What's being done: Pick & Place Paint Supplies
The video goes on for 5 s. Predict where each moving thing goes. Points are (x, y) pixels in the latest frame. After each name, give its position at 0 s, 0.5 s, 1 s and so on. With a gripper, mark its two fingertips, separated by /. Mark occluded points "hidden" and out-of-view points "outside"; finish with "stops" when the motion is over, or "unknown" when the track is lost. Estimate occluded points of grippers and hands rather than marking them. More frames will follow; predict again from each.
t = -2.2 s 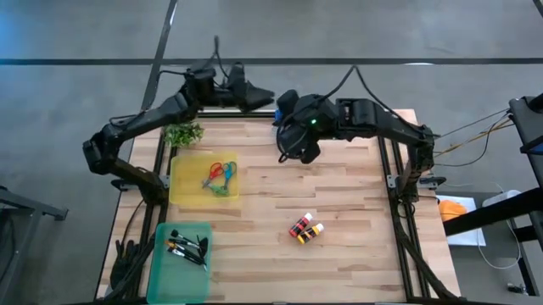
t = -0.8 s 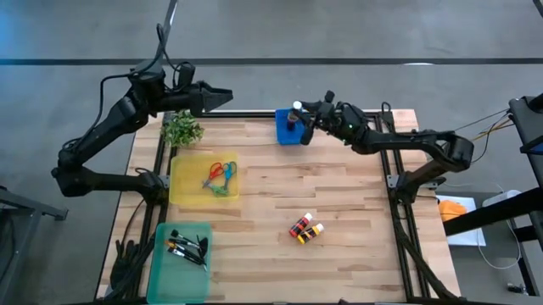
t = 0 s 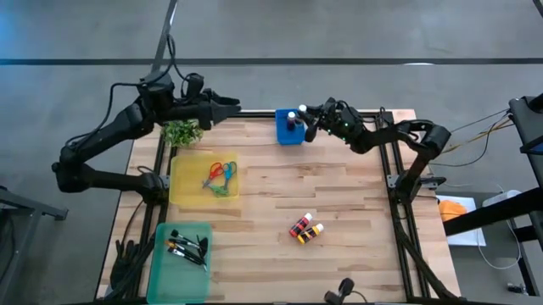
dark paint bottle with white cap: (300, 116) (299, 122) (297, 125) (297, 125) (297, 125) (294, 127) stops
robot's left gripper: (239, 101)/(240, 108) (246, 107)/(246, 113) (246, 106)/(246, 111) (246, 105)/(247, 111) (246, 105)/(247, 110) (247, 106)/(247, 111) (247, 107)/(247, 112) (247, 107)/(247, 112) (247, 105)/(247, 112) (251, 127)/(249, 137) (253, 142)/(248, 157)
robot's right gripper: (298, 110)/(300, 107) (297, 118)/(300, 114) (295, 122)/(297, 118) (295, 120)/(297, 117) (295, 120)/(298, 117) (294, 122)/(298, 116) (294, 123)/(297, 117) (295, 123)/(298, 117) (301, 132)/(301, 132) (316, 186)/(316, 186) (331, 220)/(328, 211)

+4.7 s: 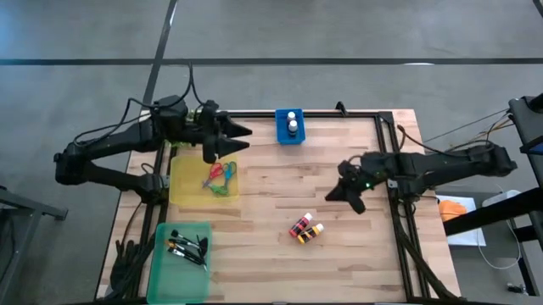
yellow paint bottle: (311, 233) (311, 233) (311, 233) (311, 233) (311, 233) (311, 233) (308, 234) (308, 238) (307, 228) (312, 173) (300, 138)
robot's left gripper: (252, 133)/(249, 145) (253, 145)/(248, 160) (253, 146)/(248, 160) (254, 131)/(249, 144) (254, 132)/(249, 144) (254, 131)/(249, 144) (254, 132)/(250, 144) (254, 132)/(250, 145) (254, 133)/(250, 147) (254, 134)/(251, 151) (241, 156)/(239, 174)
robot's right gripper: (325, 200)/(325, 200) (330, 223)/(326, 210) (319, 228)/(315, 215) (324, 240)/(320, 231) (325, 236)/(322, 227) (319, 233)/(316, 225) (315, 236)/(312, 228) (316, 238)/(313, 232) (316, 236)/(314, 231) (324, 178)/(325, 172) (310, 131)/(313, 126)

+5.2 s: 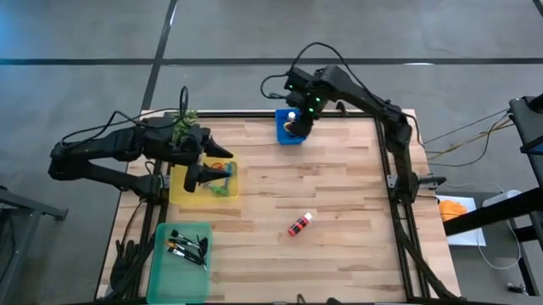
yellow paint bottle: (294, 126) (287, 137) (287, 141) (285, 142) (286, 143) (284, 139) (281, 137) hidden hidden hidden hidden
robot's left gripper: (233, 156)/(230, 175) (231, 144)/(235, 161) (257, 145)/(258, 146) (271, 138)/(271, 138) (278, 144)/(278, 144) (278, 142)/(279, 142) (238, 122)/(239, 128) (216, 117)/(218, 122) (221, 117)/(223, 122) (222, 114)/(225, 119) (222, 113)/(225, 118)
robot's right gripper: (302, 127)/(304, 123) (295, 139)/(298, 136) (298, 143)/(301, 139) (293, 146)/(296, 142) (291, 140)/(293, 136) (286, 135)/(289, 131) (282, 130)/(285, 125) (277, 127)/(280, 123) (277, 109)/(280, 105) stops

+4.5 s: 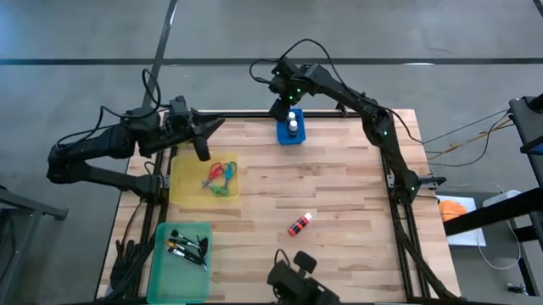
robot's left gripper: (222, 114)/(225, 119) (222, 113)/(225, 118) (222, 112)/(225, 117) (221, 111)/(225, 116) (221, 111)/(225, 116) (221, 111)/(225, 116) (221, 112)/(225, 117) (223, 115)/(226, 120) (226, 122)/(228, 128) (227, 128)/(229, 133) (228, 133)/(229, 139)
robot's right gripper: (277, 108)/(279, 104) (279, 107)/(281, 103) (279, 111)/(282, 107) (280, 116)/(282, 112) (278, 121)/(280, 117) (276, 117)/(281, 110) (284, 129)/(286, 122) (314, 189)/(310, 179) (309, 211)/(304, 201) (301, 228)/(294, 219) (309, 226)/(302, 217)

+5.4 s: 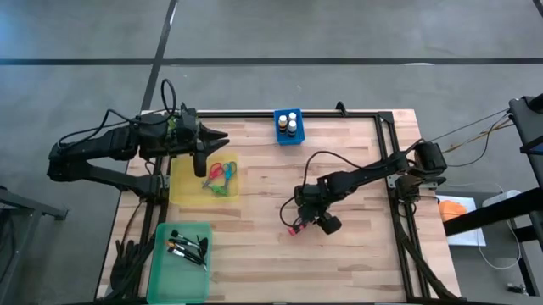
red paint bottle: (300, 225) (300, 225) (291, 207) (283, 190) (275, 176) (268, 172) (280, 183) (286, 186) (286, 184) (289, 180) (291, 181)
robot's left gripper: (228, 135)/(230, 141) (228, 135)/(230, 141) (228, 135)/(230, 141) (234, 146)/(234, 152) (262, 155)/(262, 155) (268, 165)/(268, 165) (267, 168)/(267, 169) (263, 172)/(263, 177) (276, 174)/(276, 183) (282, 183)/(283, 193) (287, 169)/(289, 181)
robot's right gripper: (312, 225)/(305, 216) (311, 224)/(304, 215) (308, 222)/(305, 218) (292, 209)/(291, 203) (287, 181)/(286, 174) (282, 174)/(282, 167) (274, 161)/(274, 161) (286, 169)/(286, 168) (307, 170)/(309, 162) (315, 176)/(318, 163) (315, 176)/(318, 162)

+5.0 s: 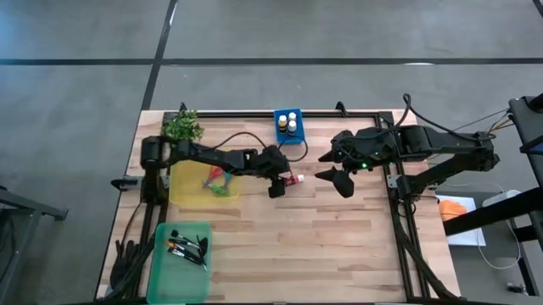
red paint bottle: (291, 180) (287, 183) (291, 184) (291, 162) (290, 159) (291, 161) (291, 162) (289, 155) (286, 143) (283, 134) hidden
robot's left gripper: (286, 169)/(289, 182) (282, 180)/(283, 192) (282, 186)/(283, 192) (287, 162)/(285, 168) (286, 163)/(285, 171) (287, 165)/(285, 173) (287, 166)/(285, 173) (280, 161)/(277, 173) (255, 141)/(255, 156) (249, 137)/(252, 152) (243, 138)/(245, 153)
robot's right gripper: (315, 176)/(318, 162) (317, 174)/(319, 161) (314, 173)/(316, 158) (316, 163)/(316, 147) (300, 167)/(302, 150) (297, 168)/(298, 152) (298, 167)/(298, 160) (298, 165)/(298, 158) (300, 144)/(301, 139) (285, 131)/(287, 127) (283, 133)/(285, 129)

